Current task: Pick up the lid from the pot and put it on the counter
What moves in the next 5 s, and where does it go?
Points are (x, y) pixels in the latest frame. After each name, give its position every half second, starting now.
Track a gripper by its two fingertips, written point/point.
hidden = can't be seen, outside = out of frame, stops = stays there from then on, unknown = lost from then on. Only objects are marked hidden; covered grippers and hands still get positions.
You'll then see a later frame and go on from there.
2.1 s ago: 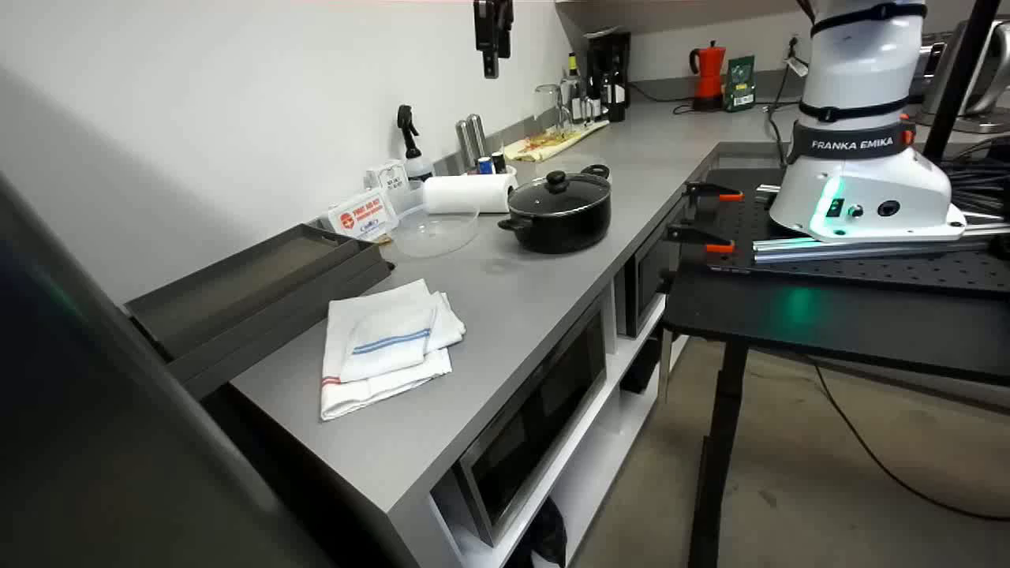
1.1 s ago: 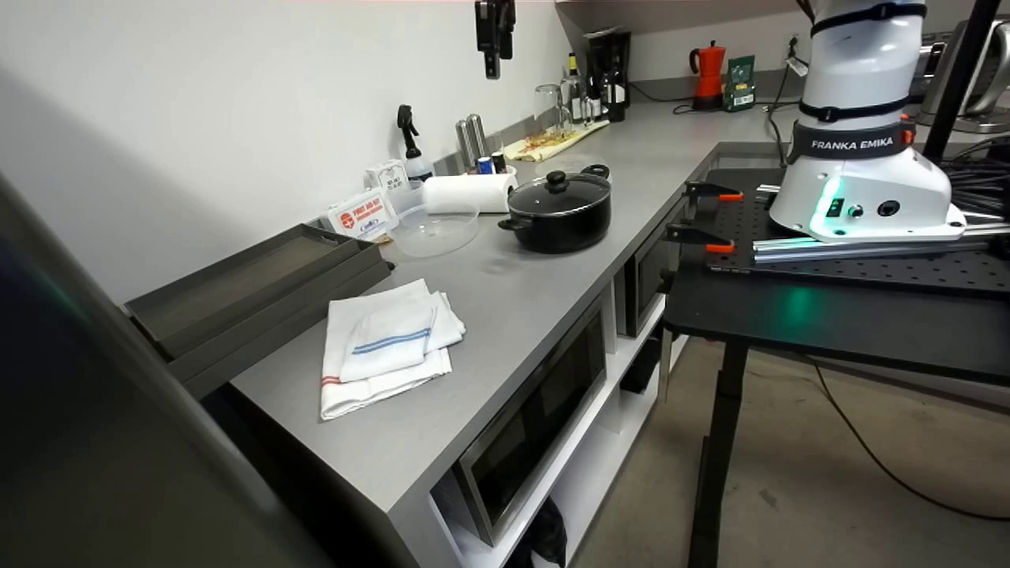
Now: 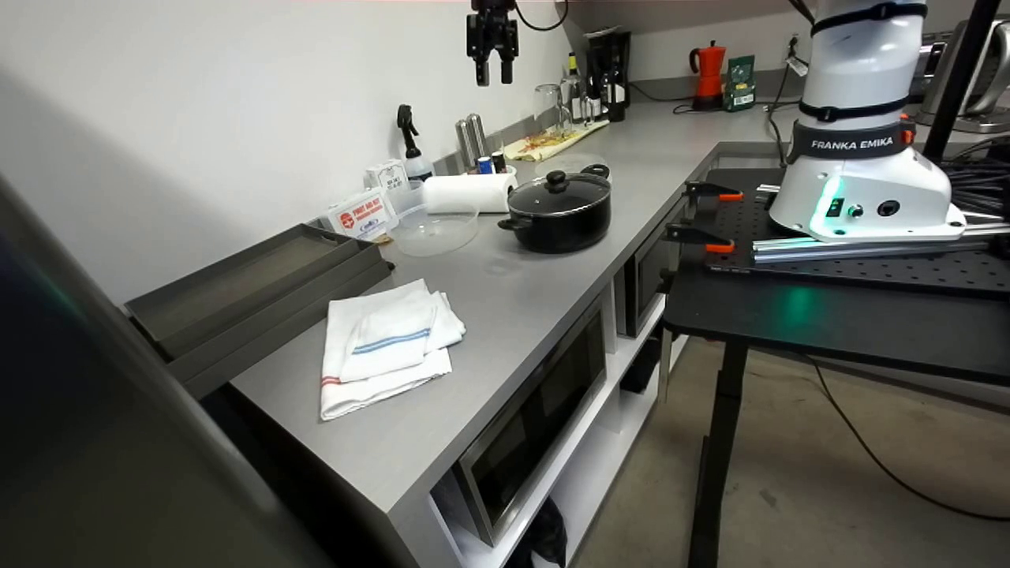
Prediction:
gripper: (506, 84)/(484, 88) (511, 99)/(486, 102) (518, 105)/(491, 107) (526, 108)/(497, 107) (536, 112)/(506, 111) (549, 117)/(520, 116) (550, 117)/(520, 117) (547, 128)/(517, 130) (551, 139)/(522, 146) (561, 149)/(532, 159) (567, 161)/(540, 171)

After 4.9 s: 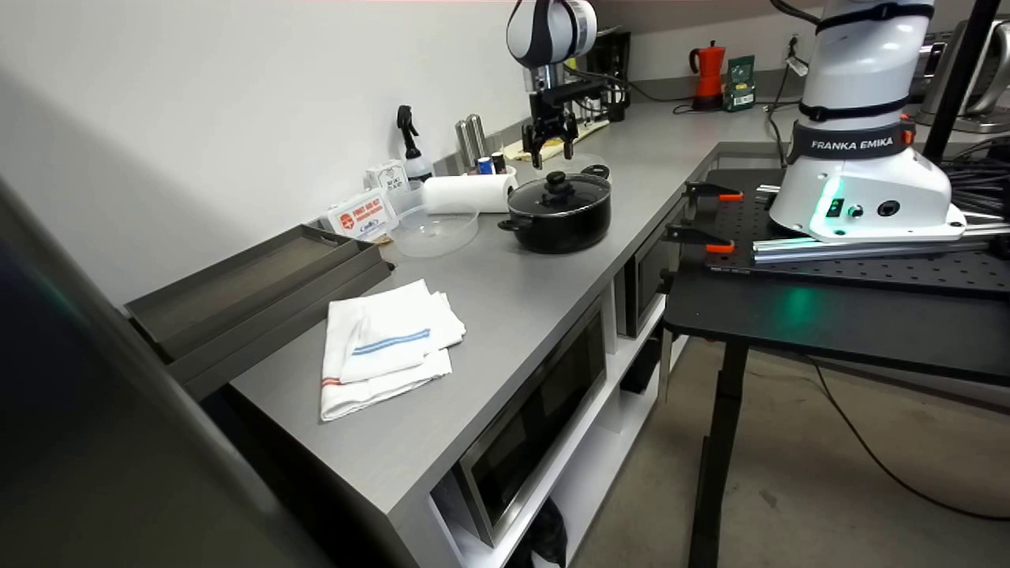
glass pot lid with black knob: (559, 192) (559, 192) (559, 192) (559, 192) (559, 192) (559, 192) (559, 191) (560, 187) (557, 176) (549, 176) (538, 181)
gripper: (567, 159)/(540, 169) (561, 162)/(535, 174) (568, 164)/(543, 177) (571, 165)/(547, 178) (569, 167)/(546, 181) (562, 173)/(549, 181) (562, 173)/(549, 180) (563, 166)/(550, 173) (560, 153)/(547, 161) (549, 153)/(537, 162) (536, 156)/(525, 166)

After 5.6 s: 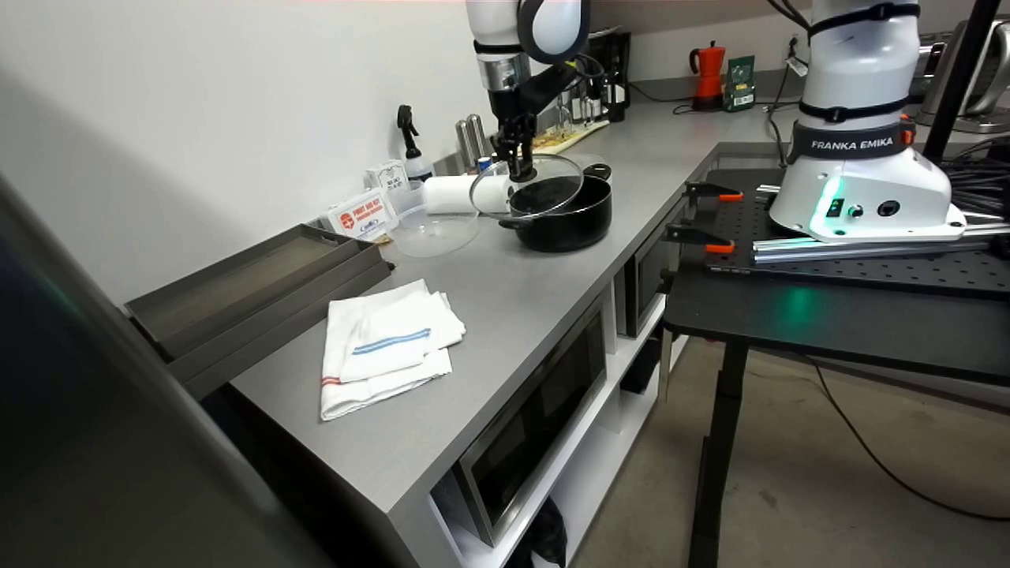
glass pot lid with black knob: (526, 186) (518, 194) (509, 203) (495, 222) (486, 244) (482, 262) (480, 270) (477, 274) (474, 270) (477, 273) (481, 276)
gripper: (525, 162)/(514, 174) (517, 168)/(507, 181) (505, 178)/(497, 192) (490, 197)/(483, 212) (480, 219)/(473, 235) (475, 237)/(470, 255) (472, 246)/(468, 264) (469, 249)/(466, 268) (468, 245)/(462, 262) (471, 247)/(465, 262) (477, 252)/(470, 266)

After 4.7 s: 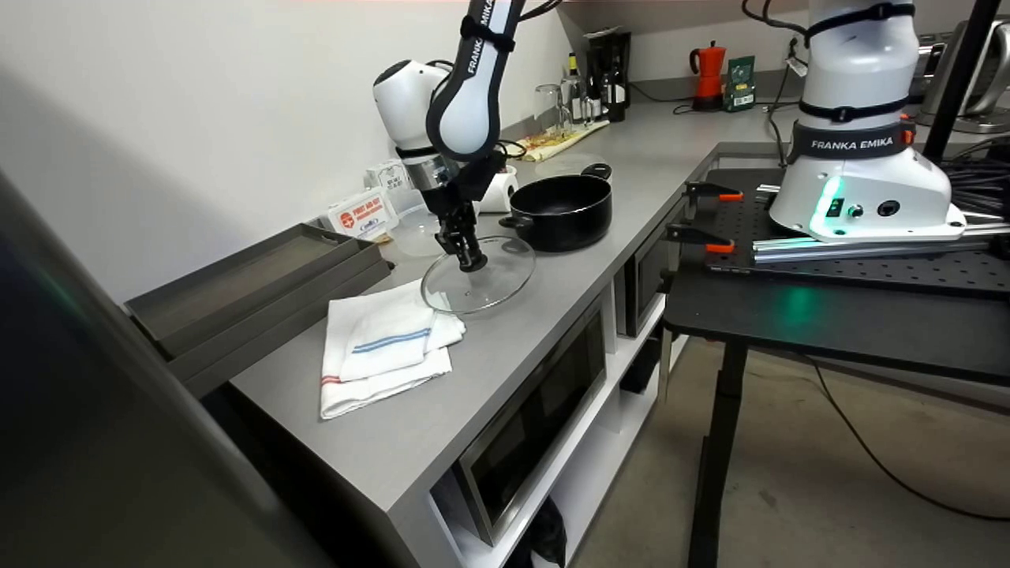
glass pot lid with black knob: (478, 275) (482, 277) (483, 280) (483, 285) (483, 289) (482, 293) stops
gripper: (473, 249)/(466, 264) (478, 253)/(472, 266) (482, 256)/(475, 269) (483, 261)/(476, 273) (483, 264)/(477, 277) (483, 267)/(477, 279) (480, 271)/(474, 283) (478, 269)/(470, 285) (477, 263)/(466, 286) (475, 259)/(464, 283) (474, 237)/(463, 259)

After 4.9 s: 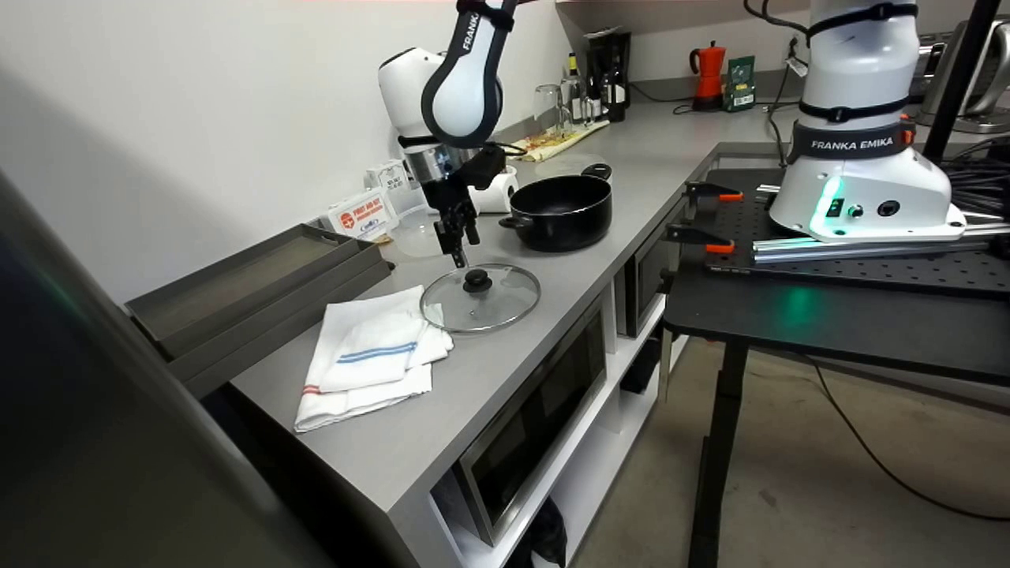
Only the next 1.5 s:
gripper: (474, 245)/(463, 268) (476, 212)/(464, 234) (484, 180)/(470, 200) (491, 169)/(477, 188)

